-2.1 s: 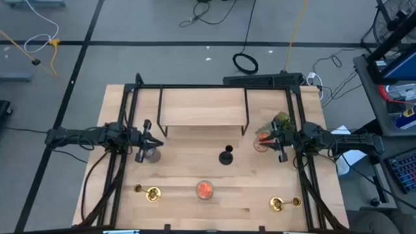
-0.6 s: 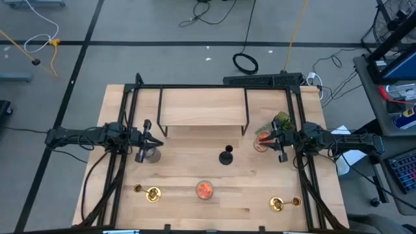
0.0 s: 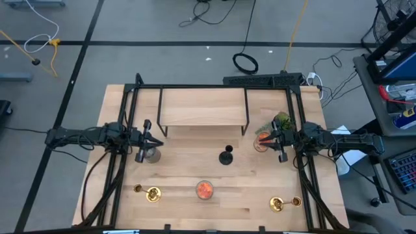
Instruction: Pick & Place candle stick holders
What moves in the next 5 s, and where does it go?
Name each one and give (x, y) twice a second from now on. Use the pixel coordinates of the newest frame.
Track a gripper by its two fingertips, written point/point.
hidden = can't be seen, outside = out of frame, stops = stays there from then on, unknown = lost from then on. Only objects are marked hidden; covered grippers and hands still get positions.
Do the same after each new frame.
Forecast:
robot's right gripper: (259, 144)/(259, 142) (259, 144)/(259, 142) (259, 144)/(259, 142) (259, 144)/(259, 142) (259, 144)/(259, 142) (259, 144)/(259, 142) (259, 144)/(259, 142) (259, 144)/(259, 142) (259, 144)/(259, 142) (269, 137)/(268, 135) (272, 135)/(271, 133)

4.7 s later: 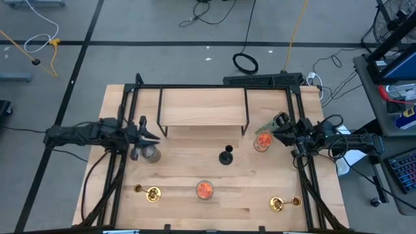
grey glass jar candle: (151, 154) (151, 154) (151, 154) (151, 154) (151, 154) (151, 154) hidden hidden hidden (170, 150) (179, 120)
robot's left gripper: (160, 139)/(159, 143) (161, 140)/(160, 145) (163, 137)/(162, 142) (163, 137)/(162, 142) (164, 138)/(164, 143) (156, 152)/(157, 157) (152, 153)/(154, 158) (153, 154)/(154, 158) (155, 160)/(155, 160) (167, 156)/(167, 156) (173, 126)/(173, 126)
robot's right gripper: (272, 135)/(271, 133) (271, 136)/(270, 133) (262, 131)/(262, 129) (259, 136)/(259, 129) (259, 136)/(259, 129) (259, 137)/(258, 130) stops

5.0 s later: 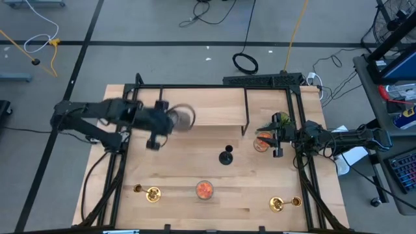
grey glass jar candle: (179, 120) (171, 92) stops
robot's left gripper: (173, 126)/(173, 126) (167, 98)/(167, 98) (168, 97)/(168, 98) (169, 95)/(170, 97) (170, 90)/(171, 96) (175, 92)/(176, 100) (177, 96)/(178, 102) (178, 97)/(178, 102) stops
robot's right gripper: (257, 138)/(257, 131) (257, 138)/(256, 131) (256, 138)/(256, 132) (256, 139)/(256, 132) (256, 139)/(256, 132) (257, 137)/(256, 131) (250, 137)/(249, 131) (255, 143)/(256, 138) (260, 144)/(261, 139) (256, 146)/(256, 141) (257, 147)/(257, 146)

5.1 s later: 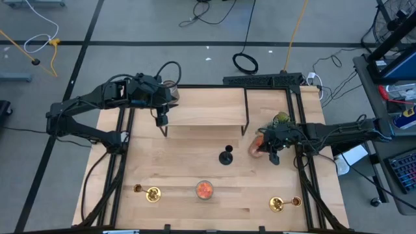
orange jar candle with label: (258, 146) (248, 157) (231, 145) (216, 128) (209, 88) (205, 94) stops
robot's right gripper: (256, 150)/(256, 150) (254, 160)/(253, 160) (249, 165)/(249, 165) (217, 132)/(217, 132) (208, 95)/(208, 95) (205, 98)/(205, 98) (206, 97)/(206, 96) (203, 97)/(203, 92) (218, 102)/(219, 96) (213, 99)/(215, 93) (210, 109)/(211, 103)

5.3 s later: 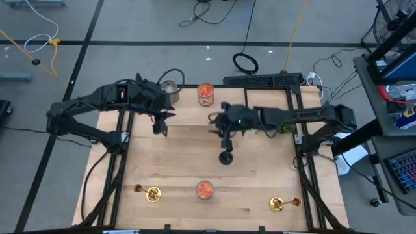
orange candle in grey jar: (205, 190) (205, 190) (205, 190) (206, 189) (208, 185) (211, 175) (220, 144) (232, 98) (234, 97) (237, 98) (237, 98)
robot's right gripper: (209, 129)/(209, 123) (205, 173)/(204, 166) (204, 185)/(203, 179) (207, 184)/(206, 178) (208, 176)/(208, 176) (209, 170)/(209, 170) (217, 127)/(217, 127) (237, 88)/(237, 88) (239, 85)/(240, 85) (239, 85)/(240, 83) (234, 89)/(236, 85)

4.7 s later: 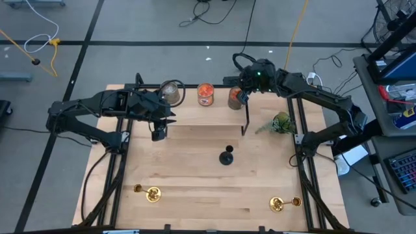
gold candlestick holder: (149, 193) (149, 193) (149, 193) (149, 193) (149, 193) (149, 193) (150, 194) (151, 195) (151, 194) (163, 184) (167, 145)
robot's left gripper: (175, 115)/(175, 120) (175, 120)/(175, 125) (161, 132)/(161, 137) (140, 159)/(138, 164) (143, 180)/(141, 185) (146, 185)/(143, 189) (148, 191)/(144, 195) (150, 195)/(147, 200) (153, 192)/(150, 196) (161, 186)/(160, 187) (174, 141)/(175, 142)
robot's right gripper: (236, 83)/(238, 80) (233, 100)/(235, 94) (230, 131)/(231, 125) (224, 140)/(224, 134) stops

